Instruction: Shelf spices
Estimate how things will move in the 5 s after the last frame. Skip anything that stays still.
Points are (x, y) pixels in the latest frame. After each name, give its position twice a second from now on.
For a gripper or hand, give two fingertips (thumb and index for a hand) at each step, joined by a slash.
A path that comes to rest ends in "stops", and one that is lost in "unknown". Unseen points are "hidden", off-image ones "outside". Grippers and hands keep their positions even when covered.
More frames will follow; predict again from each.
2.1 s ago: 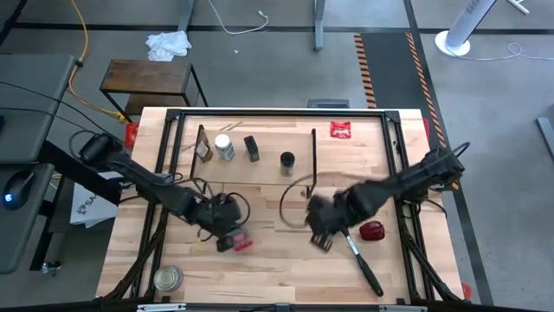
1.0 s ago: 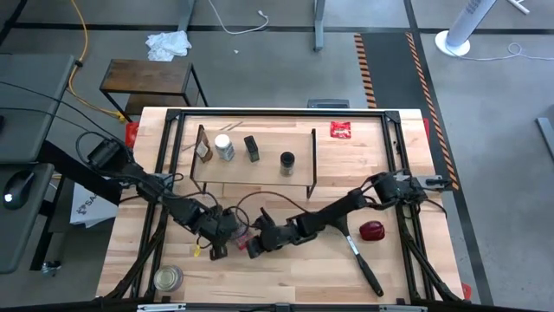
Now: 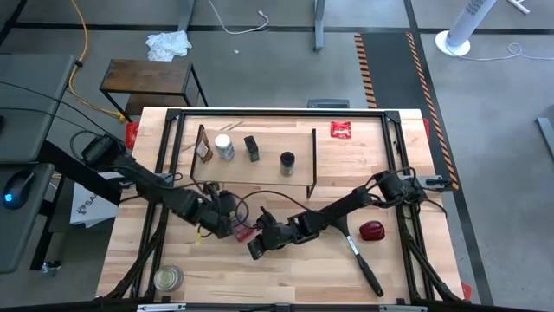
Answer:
red-lidded spice container: (240, 228) (238, 236) (237, 244) (238, 244) (238, 244) (238, 244) (238, 244) (241, 247) stops
robot's left gripper: (232, 208)/(232, 208) (233, 227)/(233, 227) (221, 230)/(221, 230) (223, 243)/(223, 243) (226, 241)/(226, 241) (220, 237)/(220, 237) (228, 247)/(228, 247) (234, 244)/(234, 244) (232, 241)/(232, 241) (224, 246)/(224, 246) (237, 271)/(239, 273)
robot's right gripper: (250, 245)/(250, 245) (255, 235)/(255, 235) (255, 234)/(255, 234) (263, 247)/(263, 247) (261, 249)/(261, 249) (258, 250)/(258, 250) (254, 245)/(254, 245) (252, 246)/(252, 246) (244, 240)/(244, 240) (250, 239)/(250, 239) (284, 238)/(285, 236)

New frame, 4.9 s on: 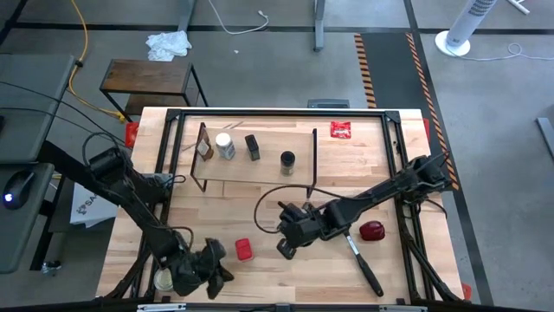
red-lidded spice container: (243, 250) (243, 250) (243, 249) (243, 249) (242, 244) (240, 233) (240, 228) (240, 228) (240, 226) (241, 225) (247, 207)
robot's left gripper: (233, 277)/(233, 278) (245, 269)/(250, 273) (248, 261)/(248, 261) (246, 266)/(246, 266) (247, 262)/(247, 262) (222, 225)/(222, 225) (225, 243)/(227, 246) (233, 224)/(235, 242) (236, 216)/(238, 235) (237, 216)/(241, 235) (250, 220)/(253, 231)
robot's right gripper: (282, 232)/(282, 232) (292, 247)/(296, 237) (293, 245)/(297, 237) (294, 242)/(299, 234) (294, 240)/(299, 232) (293, 239)/(298, 231) (292, 239)/(298, 231) (292, 237)/(299, 231) (297, 234)/(303, 227) stops

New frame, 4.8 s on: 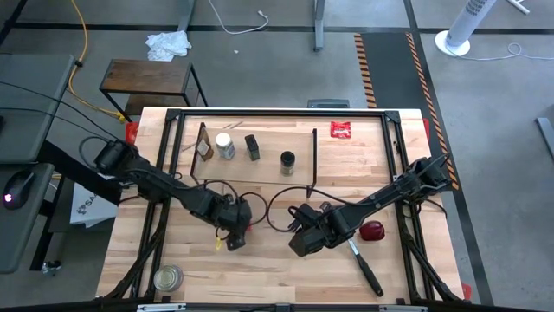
red-lidded spice container: (241, 225) (259, 171) (264, 160) (267, 154) (267, 159) (266, 160) (266, 160) (270, 157) stops
robot's left gripper: (239, 219)/(243, 233) (256, 169)/(262, 179) (259, 154)/(267, 161) (264, 148)/(273, 156) (264, 146)/(274, 155) (246, 153)/(248, 158) (254, 161)/(254, 161) (259, 161)/(259, 161) (258, 168)/(258, 168) (222, 183)/(222, 183) (211, 206)/(211, 206)
robot's right gripper: (298, 231)/(305, 224) (305, 232)/(311, 225) (303, 232)/(309, 225) (302, 232)/(309, 225) (302, 232)/(309, 225) (303, 232)/(309, 225) (305, 229)/(306, 228) (306, 229)/(306, 229) (310, 231)/(310, 231) (287, 200)/(287, 200) (277, 181)/(277, 181)

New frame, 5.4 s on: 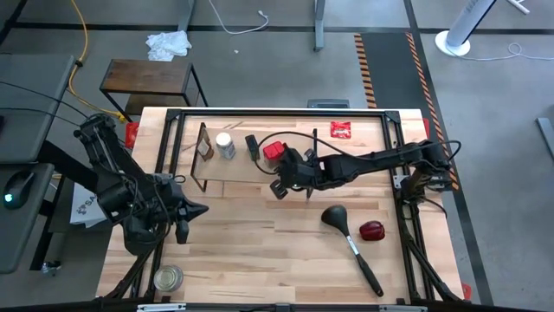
red-lidded spice container: (274, 154) (274, 154) (274, 154) (274, 154) (274, 153) (274, 152) (274, 150) (274, 150) (274, 150) (274, 150) (277, 142)
wooden spice shelf with black frame: (255, 158) (255, 158) (255, 158) (255, 157) (256, 156) (256, 154) (257, 152) (257, 152) (257, 152) (257, 152) (259, 145)
brown spice bottle: (204, 148) (204, 148) (204, 148) (205, 146) (205, 144) (206, 142) (207, 138) stops
white-capped shaker: (225, 146) (225, 146) (225, 146) (226, 144) (226, 142) (227, 140) (227, 137) (228, 136) stops
black rectangular spice tin: (253, 147) (253, 147) (253, 147) (253, 146) (253, 145) (254, 143) (254, 141) (255, 140) (255, 140) (255, 140) (256, 135)
black-capped round spice jar: (290, 159) (290, 159) (290, 159) (290, 158) (289, 158) (289, 157) (289, 155) (289, 155) (289, 155) (289, 155) (293, 146)
robot's left gripper: (209, 208)/(209, 208) (207, 193)/(207, 193) (198, 190)/(198, 190) (205, 218)/(205, 218) (213, 210)/(213, 210) (216, 203)/(216, 203) (220, 189)/(220, 189) (220, 192)/(220, 192) (219, 194)/(219, 194) stops
robot's right gripper: (280, 169)/(280, 169) (296, 178)/(296, 178) (318, 166)/(318, 166) (328, 174)/(328, 174) (333, 181)/(333, 181) (321, 176)/(321, 176) (329, 171)/(329, 171) (330, 178)/(330, 178) (317, 192)/(317, 192) (299, 197)/(299, 197) (305, 180)/(305, 180)

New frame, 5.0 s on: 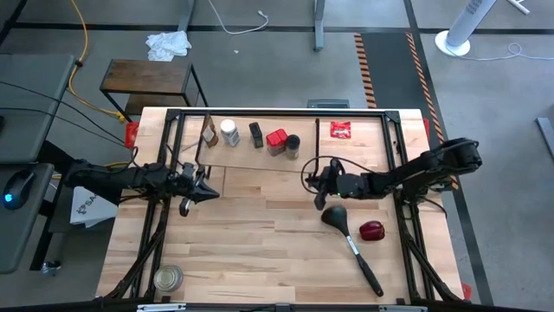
human hand: outside outside outside outside outside outside outside outside (2, 251)/(8, 243) (7, 222)/(17, 216) (11, 193)/(26, 189)
robot's right gripper: (305, 180)/(305, 180) (320, 187)/(320, 187) (330, 184)/(330, 184) (336, 186)/(336, 186) (341, 178)/(341, 178) (350, 167)/(350, 167) stops

